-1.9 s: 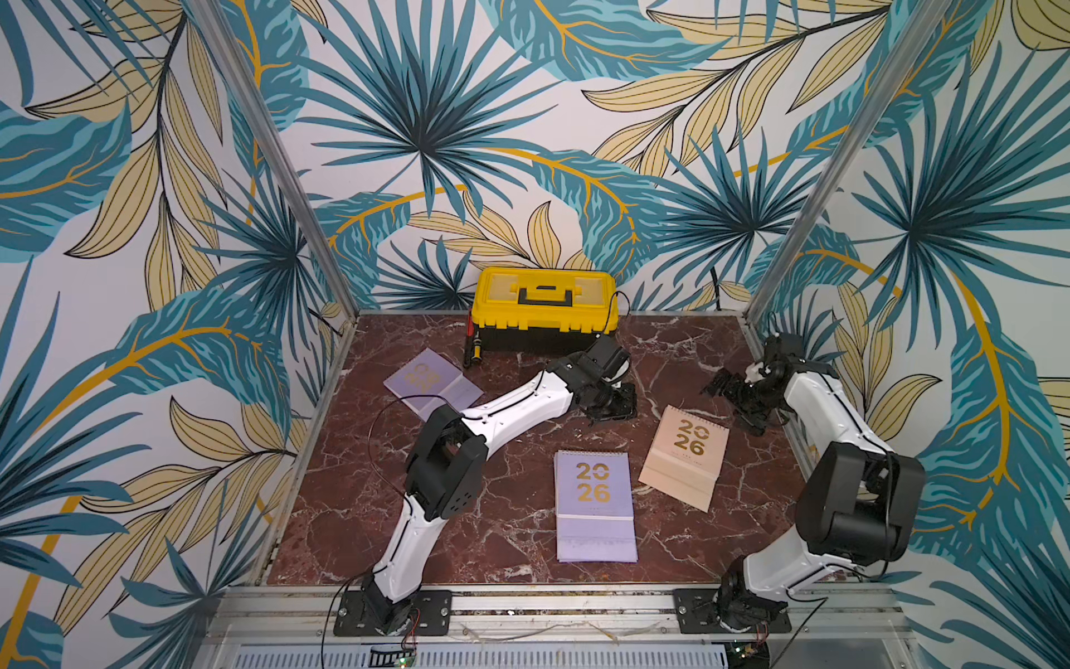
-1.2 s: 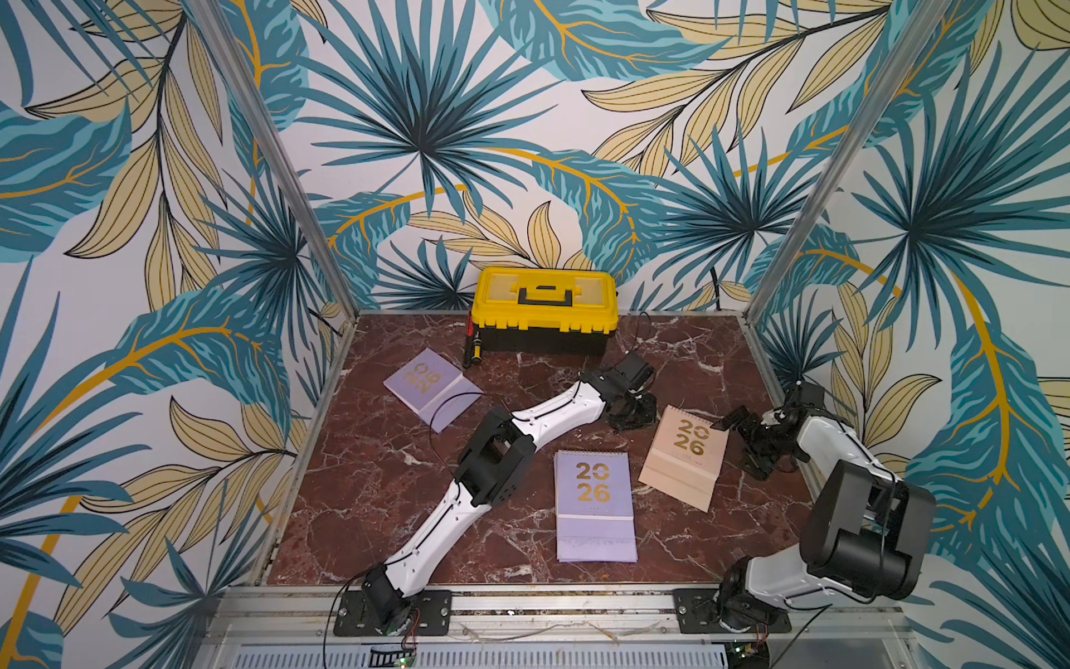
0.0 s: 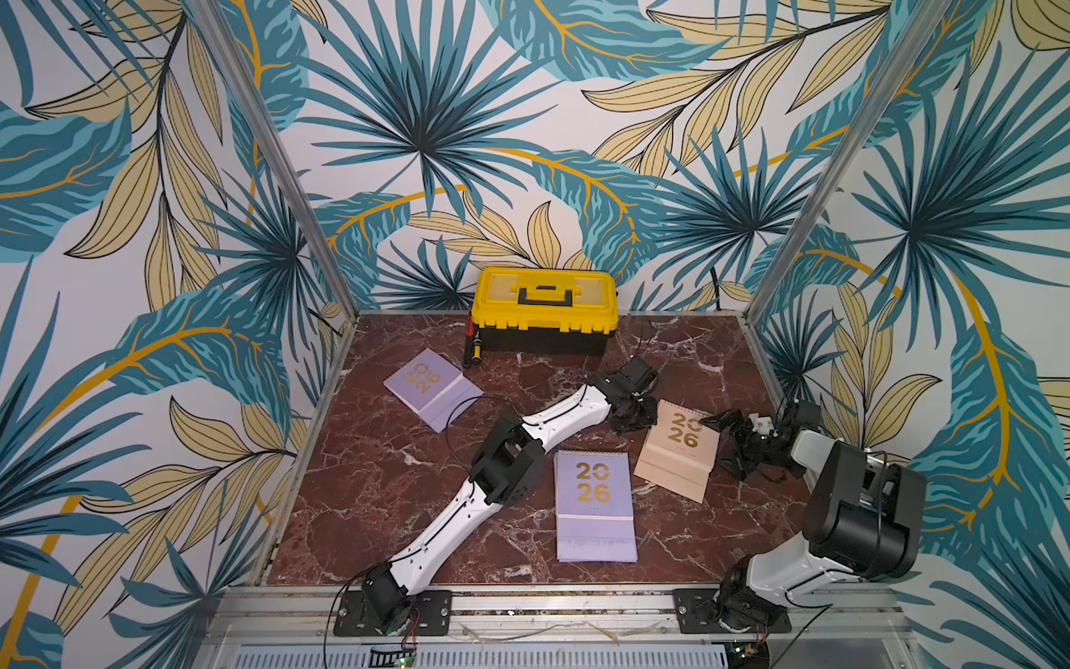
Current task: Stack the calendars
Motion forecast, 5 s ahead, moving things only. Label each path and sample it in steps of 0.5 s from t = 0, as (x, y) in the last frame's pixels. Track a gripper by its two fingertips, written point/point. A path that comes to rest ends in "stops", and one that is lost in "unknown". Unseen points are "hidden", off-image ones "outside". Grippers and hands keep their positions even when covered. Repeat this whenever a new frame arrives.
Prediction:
pink 2026 calendar: (677, 450) (670, 440) (674, 438) (677, 437) (679, 432) (688, 423) (663, 436) (632, 467) (613, 485) (604, 487) (602, 494)
robot's left gripper: (652, 428)/(652, 428) (644, 420)/(645, 420) (642, 418)/(642, 418) (647, 423)/(647, 423) (649, 423)/(650, 423) (659, 388)/(659, 388) (640, 386)/(641, 386) (598, 413)/(603, 412) (576, 433)/(584, 432) (565, 439)/(576, 437) (562, 444)/(573, 441)
robot's right gripper: (700, 422)/(712, 457) (701, 412)/(704, 445) (711, 396)/(706, 423) (694, 409)/(690, 433) (694, 423)/(695, 428) (705, 415)/(706, 418) (679, 422)/(681, 425) (644, 457)/(645, 459) (625, 472)/(626, 474) (616, 474)/(617, 476) (614, 481)/(615, 483)

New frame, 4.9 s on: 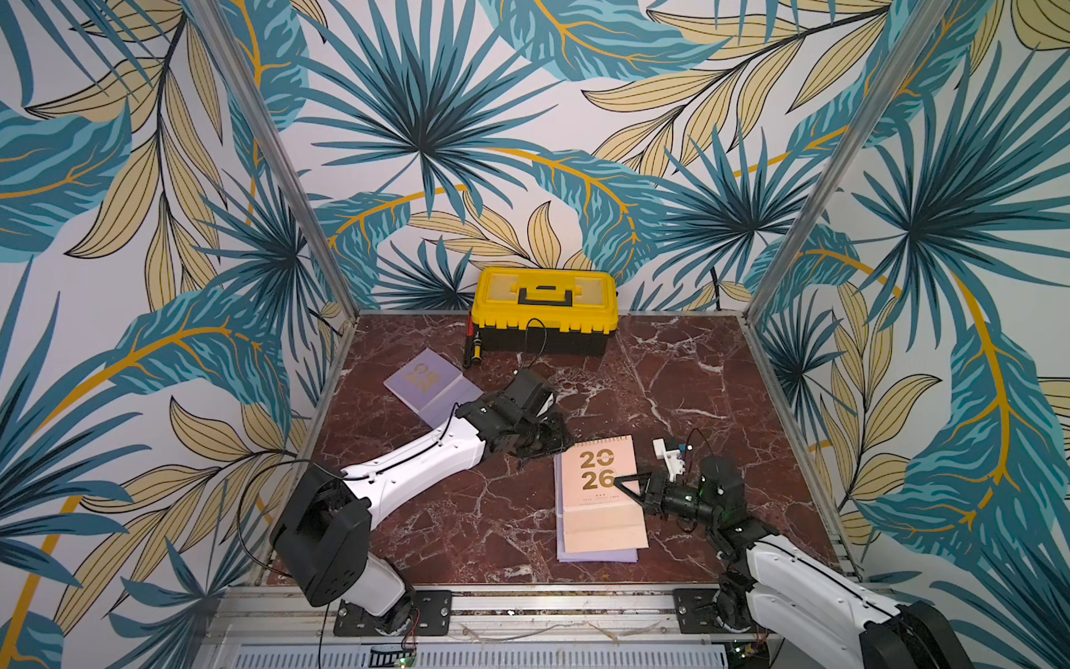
robot's left gripper: (562, 445)/(573, 442) (561, 447)/(572, 444) (561, 448)/(572, 445) (561, 447)/(572, 444) (560, 448)/(572, 445) (553, 459)/(565, 455) (483, 427)/(499, 417) (430, 392)/(448, 377) (411, 365)/(427, 350) (411, 351)/(425, 337) (414, 354)/(430, 342)
robot's right gripper: (615, 481)/(616, 483) (611, 485)/(612, 486) (610, 487)/(611, 489) (612, 489)/(615, 493) (614, 484)/(627, 494) (630, 486)/(650, 495) (626, 458)/(646, 467) (623, 457)/(643, 465) stops

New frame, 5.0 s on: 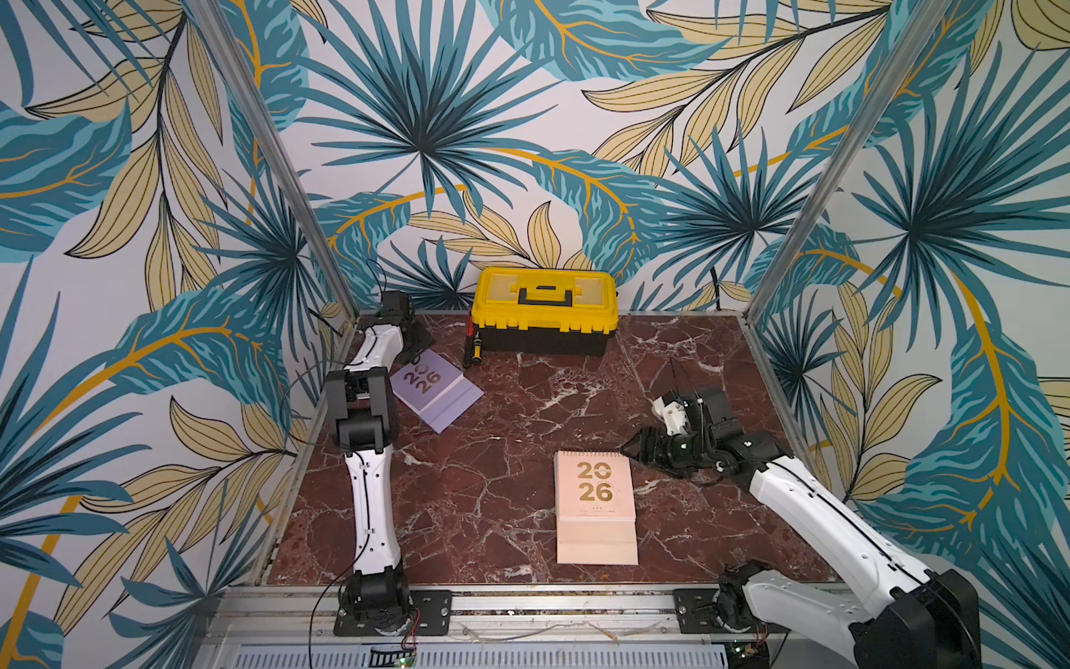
purple 2026 calendar: (433, 388) (440, 395) (453, 422) (458, 453) (467, 483) (473, 502) stops
robot's left gripper: (414, 354)/(430, 342) (419, 361)/(438, 354) (431, 383)/(452, 379) (440, 411)/(462, 407) (457, 440)/(479, 436) (446, 455)/(469, 445) (431, 513)/(434, 511) (432, 524)/(432, 524) (437, 533)/(437, 533) stops
robot's right gripper: (622, 450)/(642, 459) (632, 454)/(653, 462) (634, 456)/(655, 463) (630, 436)/(650, 444) (609, 434)/(629, 442) (509, 427)/(532, 430) (479, 446)/(502, 448) (479, 454)/(504, 455) (481, 465)/(506, 466) (480, 471)/(504, 472) (471, 466)/(489, 473)

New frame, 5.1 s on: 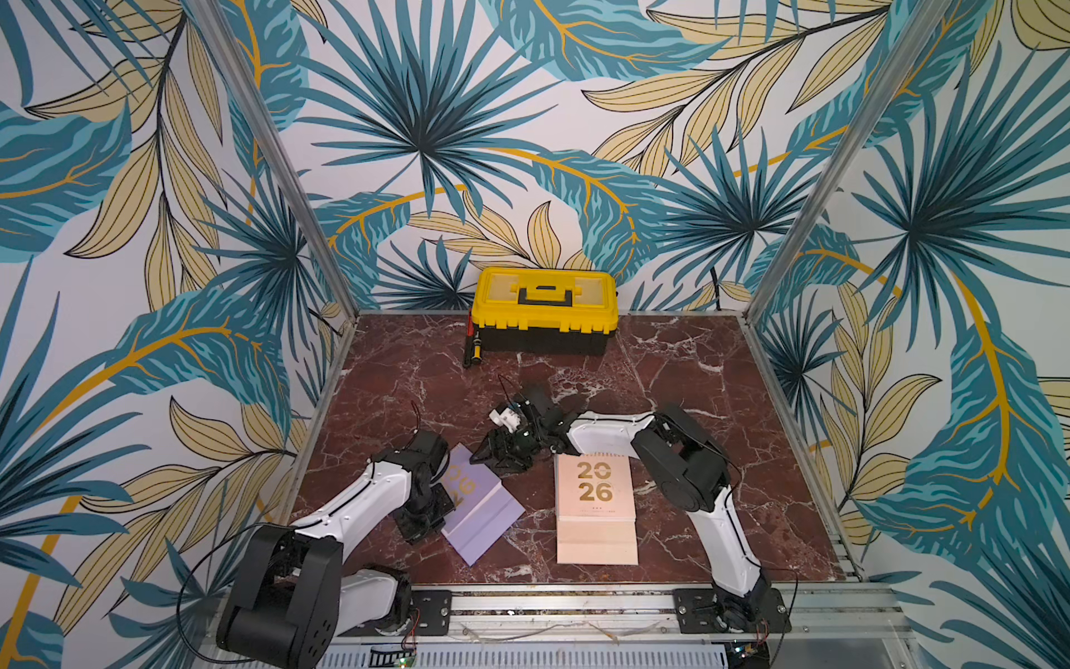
purple 2026 calendar: (470, 500) (463, 494) (463, 494) (467, 491) (473, 482) (508, 460) (563, 461) (591, 482) (596, 496) (598, 498) (601, 504)
robot's left gripper: (438, 534)/(439, 534) (439, 533)/(439, 533) (439, 533)/(439, 533) (439, 532)/(439, 531) (452, 475)/(455, 473) (465, 433)/(471, 429) (505, 436)/(511, 432) (534, 438)/(540, 435) (539, 442)/(545, 438) (544, 447)/(550, 443) (546, 449)/(552, 445)
robot's right gripper: (469, 461)/(486, 469) (460, 448)/(472, 456) (456, 456)/(467, 461) (466, 468)/(469, 468) (475, 464)/(477, 464) (515, 431)/(517, 432) (592, 440)/(593, 441) (625, 475)/(626, 476) (624, 483)/(624, 485) stops

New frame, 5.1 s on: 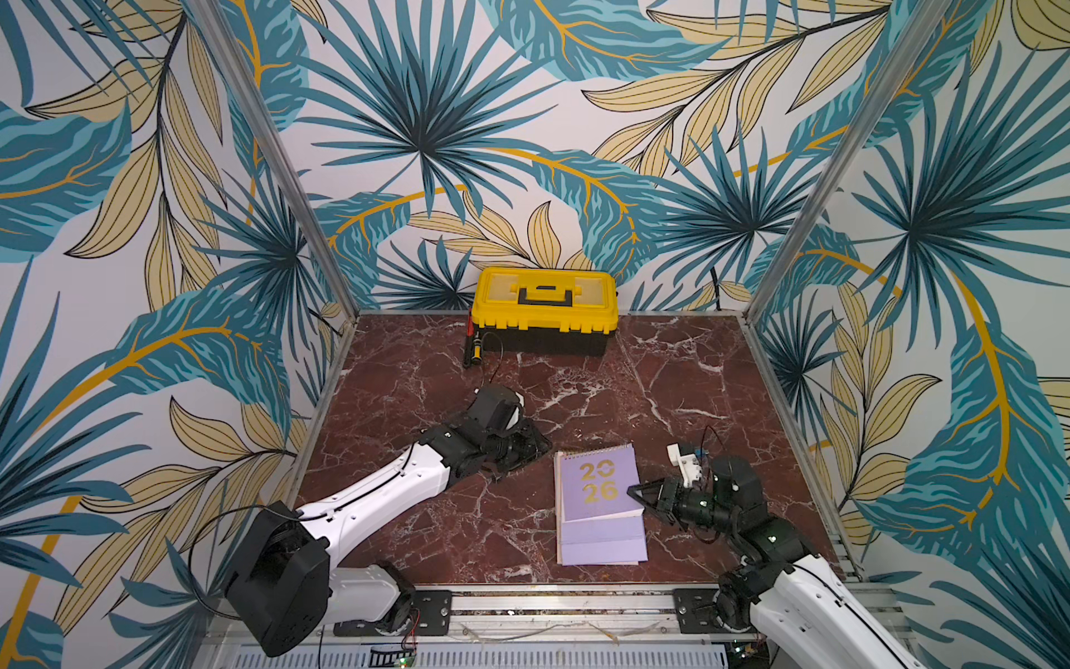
robot's left gripper: (547, 450)/(553, 447) (548, 452)/(554, 449) (551, 473)/(552, 473) stops
robot's right gripper: (629, 491)/(630, 493) (635, 493)/(647, 502) (663, 484)/(668, 486) (654, 480)/(655, 480) (637, 471)/(637, 471) (636, 467)/(637, 467) (657, 514)/(657, 514) (631, 532)/(631, 532) (611, 539)/(611, 538) (612, 531)/(612, 531) (598, 532)/(599, 532)

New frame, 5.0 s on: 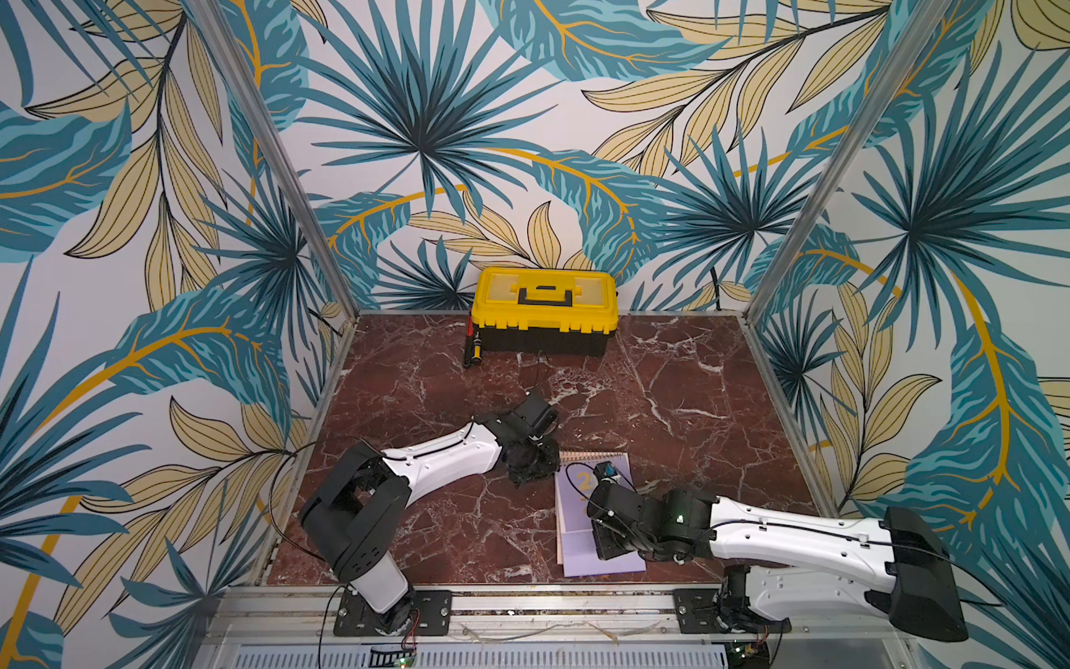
robot's left gripper: (552, 474)/(553, 474) (552, 474)/(553, 474) (552, 473)/(552, 473) (549, 474)/(550, 474) (548, 474)/(548, 474) (541, 470)/(541, 470) (479, 441)/(518, 426) (404, 406)/(449, 402) (396, 411)/(439, 410) (393, 402)/(435, 400) (388, 404)/(430, 398)
robot's right gripper: (598, 532)/(599, 532) (584, 534)/(584, 534) (581, 527)/(582, 526) (573, 534)/(573, 533) (571, 531)/(571, 531) (578, 514)/(579, 514) (638, 424)/(688, 422) (700, 410)/(748, 420) (711, 403)/(757, 417) (690, 403)/(734, 413) (691, 391)/(734, 401)

